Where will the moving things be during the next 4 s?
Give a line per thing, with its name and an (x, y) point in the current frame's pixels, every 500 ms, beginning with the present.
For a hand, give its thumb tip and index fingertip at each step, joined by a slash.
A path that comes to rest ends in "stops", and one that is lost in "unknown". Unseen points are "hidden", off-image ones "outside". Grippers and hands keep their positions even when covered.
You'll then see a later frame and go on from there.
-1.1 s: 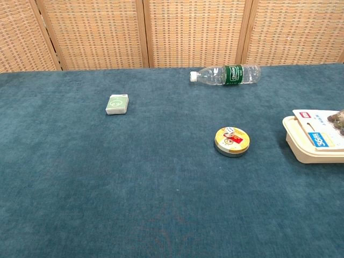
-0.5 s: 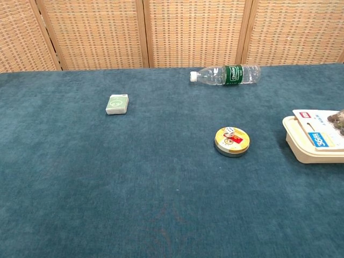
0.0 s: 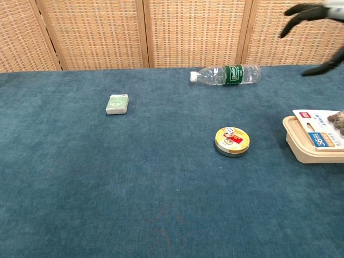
small white die: (229, 132) (229, 132) (229, 132) (229, 132) (229, 132) (229, 126) (234, 86) (227, 89) (204, 101)
white robot hand with black fingers: (303, 74)/(282, 37) (257, 95)/(238, 72) (234, 122)/(219, 105) (230, 135)/(216, 121) (231, 136)/(221, 126) (233, 130)/(226, 122) (237, 89)/(232, 81) (239, 45)/(231, 19) (255, 33)/(246, 0)

